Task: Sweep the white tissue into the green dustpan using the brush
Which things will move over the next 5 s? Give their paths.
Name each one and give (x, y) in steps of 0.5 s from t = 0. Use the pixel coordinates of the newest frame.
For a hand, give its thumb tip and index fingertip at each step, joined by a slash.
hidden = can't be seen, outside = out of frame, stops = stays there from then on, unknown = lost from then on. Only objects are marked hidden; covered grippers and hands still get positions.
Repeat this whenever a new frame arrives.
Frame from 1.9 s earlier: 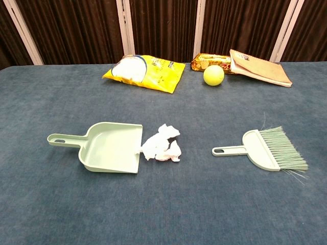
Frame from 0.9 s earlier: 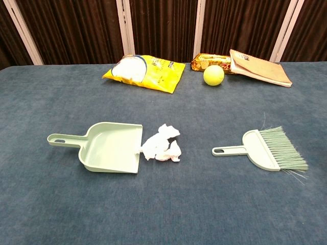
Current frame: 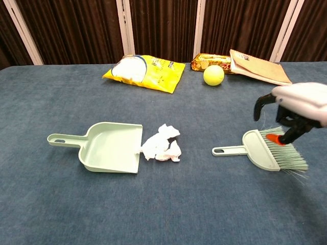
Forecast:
green hand brush: (267, 150) (267, 150) (267, 151) (265, 152) (261, 153) (247, 126) (248, 118) (253, 125) (254, 109) (256, 107) (258, 109)
left robot hand: outside outside outside outside outside outside (11, 131)/(49, 67) (46, 132)/(77, 81) (43, 129)/(74, 75) (41, 139)/(71, 89) (53, 146)/(72, 116)
right robot hand: (267, 136)/(256, 120) (249, 154)/(240, 139) (247, 161)/(239, 145) (242, 161)/(237, 149) (236, 158)/(232, 145) (235, 119)/(232, 95) (243, 97)/(242, 89) (249, 84)/(254, 79) (249, 68)/(255, 64) (250, 67)/(256, 62) (253, 68)/(259, 64)

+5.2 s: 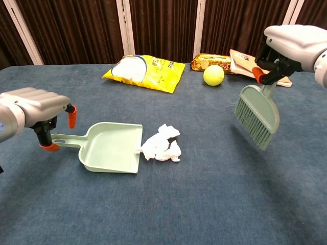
green dustpan: (105, 146) (104, 149) (110, 149) (120, 149) (118, 149) (106, 150) (109, 146) (113, 147) (117, 148) (118, 149) (121, 151)
green hand brush: (259, 109) (258, 112) (255, 116) (242, 124) (230, 131) (222, 134) (222, 135) (193, 144) (177, 133) (201, 123) (189, 143)
long crumpled white tissue: (158, 141) (157, 141) (159, 141) (163, 140) (162, 141) (156, 145) (157, 145) (155, 146) (144, 145) (144, 145) (146, 146)
small crumpled white tissue: (170, 153) (170, 153) (170, 153) (171, 152) (172, 153) (171, 154) (171, 154) (166, 155) (137, 159) (130, 161) (133, 162)
left robot hand: (58, 149)/(72, 127) (66, 150)/(75, 136) (75, 149)/(82, 136) (85, 152)/(91, 139) (82, 151)/(89, 139) (69, 147)/(77, 135) (73, 139)/(80, 129) (78, 140)/(85, 130) (82, 142)/(88, 131) (82, 143)/(88, 133) (85, 144)/(92, 133)
right robot hand: (254, 69)/(260, 64) (253, 72)/(258, 67) (249, 76)/(255, 71) (233, 84)/(238, 79) (217, 92)/(222, 87) (206, 97)/(210, 93) (206, 99)/(210, 94) (176, 101)/(181, 96) (167, 84)/(173, 78) (190, 77)/(196, 72) (177, 103)/(181, 97)

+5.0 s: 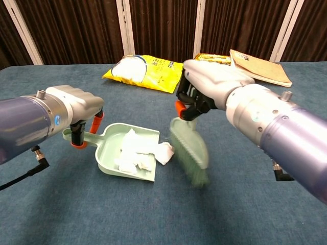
green dustpan: (121, 151) (128, 153) (134, 153) (137, 153) (138, 153) (138, 152) (136, 151) (133, 150) (134, 151) (134, 151) (138, 152)
green hand brush: (189, 143) (165, 130) (157, 120) (151, 104) (160, 84) (170, 81) (182, 85) (213, 110) (202, 122) (187, 119) (183, 112)
long crumpled white tissue: (146, 146) (132, 142) (130, 138) (129, 130) (140, 124) (153, 129) (162, 137) (160, 137) (158, 138) (143, 137) (142, 137)
small crumpled white tissue: (133, 162) (136, 163) (140, 164) (146, 163) (146, 162) (146, 162) (146, 161) (144, 161) (144, 162) (143, 162) (147, 163)
left robot hand: (85, 144)/(92, 133) (92, 147)/(99, 136) (98, 148)/(105, 137) (102, 147)/(108, 136) (102, 147)/(109, 135) (102, 146)/(108, 134) (101, 145)/(107, 133) (98, 143)/(105, 132) (99, 145)/(105, 134) (99, 145)/(106, 133) (104, 147)/(110, 136)
right robot hand: (177, 103)/(181, 97) (162, 81)/(168, 76) (156, 67)/(162, 62) (148, 48)/(155, 42) (152, 31)/(158, 24) (159, 31)/(165, 25) (172, 38)/(178, 32) (202, 73)/(208, 69) (191, 84)/(197, 80) (175, 76)/(181, 70) (169, 64)/(176, 58)

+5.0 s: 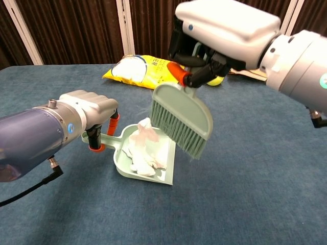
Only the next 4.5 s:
green dustpan: (138, 152) (145, 153) stops
green hand brush: (183, 112) (189, 98) (206, 96) (239, 94) (284, 92) (278, 118) (265, 126) (241, 151) stops
long crumpled white tissue: (142, 137) (153, 133) (159, 137) stops
small crumpled white tissue: (147, 163) (153, 164) stops
left robot hand: (104, 147)/(110, 136) (109, 146)/(115, 135) (106, 155)/(123, 118) (99, 135)/(120, 89) (61, 120)/(83, 71) (48, 123)/(74, 68) (36, 113)/(63, 46) (12, 124)/(31, 55) (0, 140)/(5, 76) outside
right robot hand: (169, 64)/(176, 58) (176, 48)/(185, 42) (196, 52)/(203, 46) (229, 56)/(235, 51) (273, 58)/(278, 53) (269, 73)/(272, 65) (256, 58)/(251, 43) (285, 61)/(276, 33) (319, 91)/(307, 43) outside

